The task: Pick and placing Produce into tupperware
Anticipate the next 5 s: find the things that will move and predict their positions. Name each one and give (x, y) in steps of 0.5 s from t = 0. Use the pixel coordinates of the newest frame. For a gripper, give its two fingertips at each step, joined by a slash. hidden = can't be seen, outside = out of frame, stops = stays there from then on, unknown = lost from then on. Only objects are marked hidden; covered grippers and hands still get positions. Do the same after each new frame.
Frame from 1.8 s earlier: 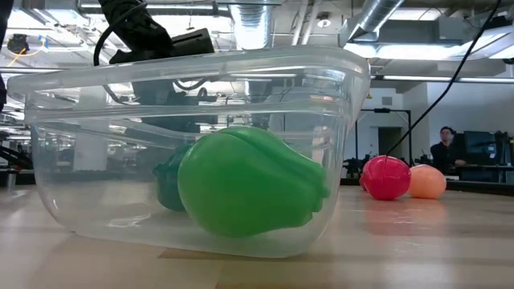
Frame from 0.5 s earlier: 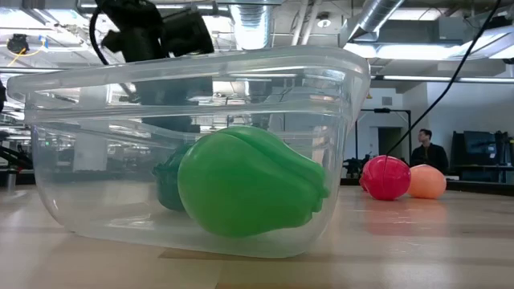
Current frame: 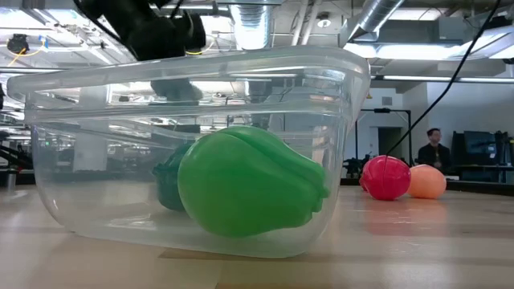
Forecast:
light green toy cabbage: hidden (181, 61) (171, 29) (156, 4) (154, 1) (155, 3) (156, 4) (144, 6) (133, 8) (142, 51) (128, 64)
robot's left gripper: (197, 115)/(197, 108) (199, 80)/(199, 67) (192, 51)/(191, 31) (181, 17)/outside outside (190, 12)/outside (196, 37)/outside (191, 45)/outside (180, 51)/outside (191, 85)/(181, 38) (177, 105)/(163, 65)

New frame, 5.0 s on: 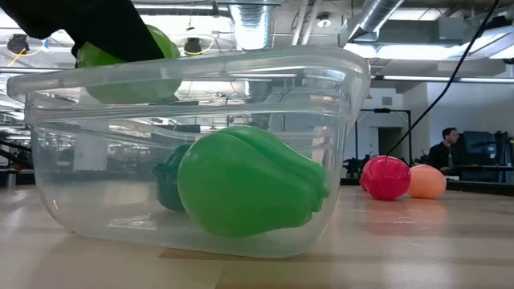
light green toy cabbage: (128, 64) (127, 171) (129, 172) stops
robot's left gripper: (177, 105)/(163, 65) (179, 105)/(164, 64) (204, 48)/(205, 3) (172, 26)/(180, 2) (152, 2)/outside (126, 21)/(137, 7) (118, 23)/(129, 15) (114, 14)/(122, 4) (114, 15)/(121, 7) (111, 18)/(117, 11) (104, 26)/(106, 18)
robot's right gripper: outside outside outside outside outside (485, 37)/(487, 73) (387, 84)/(419, 108) (330, 77)/(359, 105) (349, 98)/(385, 121) (370, 115)/(412, 128) (344, 110)/(386, 120)

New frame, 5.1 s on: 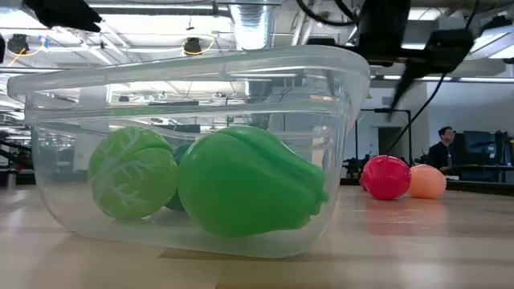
red toy pomegranate: (386, 177) (386, 177) (386, 177) (386, 177) (387, 177) (386, 177) (384, 177) (385, 177) (385, 177) (377, 177) (373, 177)
robot's left gripper: (101, 30)/(102, 21) (96, 39)/(96, 27) (99, 30)/(95, 19) (99, 30)/(95, 19) (99, 30)/(95, 19) (99, 30)/(95, 19) (99, 30)/(95, 19) (99, 30)/(95, 19) (99, 31)/(96, 18) (99, 29)/(96, 16) (100, 26)/(98, 11)
robot's right gripper: (345, 116)/(388, 121) (354, 121)/(401, 117) (365, 141)/(414, 137) (363, 147)/(407, 143) (364, 164)/(410, 159) (360, 171)/(423, 163) (358, 168)/(415, 161) (348, 169)/(398, 159) (349, 171)/(396, 158) (355, 185)/(404, 172) (354, 192)/(400, 182)

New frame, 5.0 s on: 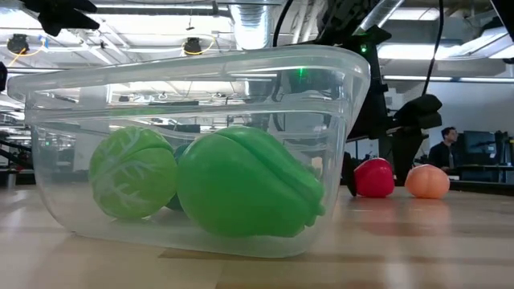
red toy pomegranate: (373, 177) (371, 177) (371, 177) (380, 172) (382, 144) (378, 115) (358, 89) (346, 59) (340, 26) (336, 0) hidden
robot's left gripper: (100, 26)/(98, 11) (107, 17)/(100, 1) (108, 18)/(103, 3) (108, 19)/(103, 3) (109, 19)/(105, 4) (109, 19)/(107, 5) (110, 19)/(108, 5) (109, 20)/(109, 4) (110, 17)/outside (114, 16)/outside (114, 18)/(114, 0)
robot's right gripper: (354, 192)/(400, 182) (352, 193)/(395, 183) (353, 193)/(395, 182) (360, 186)/(404, 176) (361, 157)/(405, 150) (356, 126)/(399, 127) (334, 94)/(376, 109) (325, 67)/(366, 94) (342, 41)/(376, 79) outside/(320, 22) outside/(303, 7)

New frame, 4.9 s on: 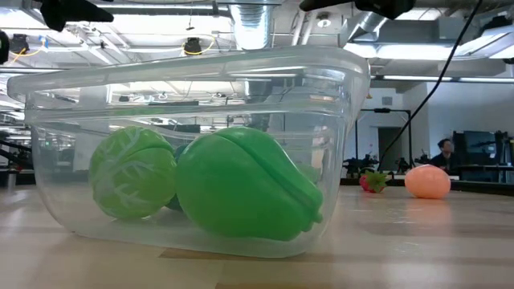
light green toy cabbage: (133, 173) (133, 173) (133, 173) (133, 173) (133, 173) (133, 173) (133, 173) (139, 174) (149, 176) (160, 179) (165, 181)
red toy pomegranate: hidden (269, 2) (267, 29) (265, 46) (257, 61) (255, 84) (260, 90) (274, 140) (283, 167) (289, 170) (292, 172)
robot's left gripper: (114, 18)/(114, 0) (115, 19)/(115, 1) (115, 20)/(115, 1) (115, 22)/(115, 4) (114, 17)/outside (114, 17)/outside (114, 17)/outside (114, 17)/outside (114, 18)/outside (113, 17)/outside (122, 52)/(117, 35)
robot's right gripper: outside/(304, 7) outside/(275, 33) (221, 30)/(269, 89) (228, 42)/(273, 93) (221, 59)/(263, 99) (220, 87)/(263, 125) (231, 98)/(271, 130) (227, 94)/(271, 131) (206, 75)/(258, 123) (177, 0)/(230, 55) outside

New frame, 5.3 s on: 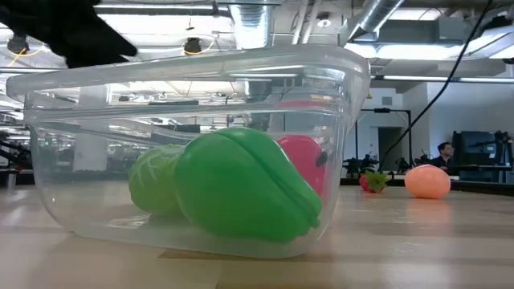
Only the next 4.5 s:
robot's left gripper: (138, 69)/(137, 54) (180, 104)/(185, 91) (208, 126)/(218, 114) (205, 139)/(217, 131) (202, 143)/(214, 139) (207, 142)/(215, 142) (211, 145)/(215, 143) (228, 158)/(227, 165) (231, 150)/(226, 157) (224, 159)/(219, 166)
robot's right gripper: outside outside/(354, 10) (387, 8)/(386, 42) (373, 36)/(371, 70) (364, 38)/(364, 71) (364, 38)/(364, 71) (365, 39)/(364, 72) (364, 46)/(364, 79) (364, 51)/(364, 85) (362, 45)/(362, 80)

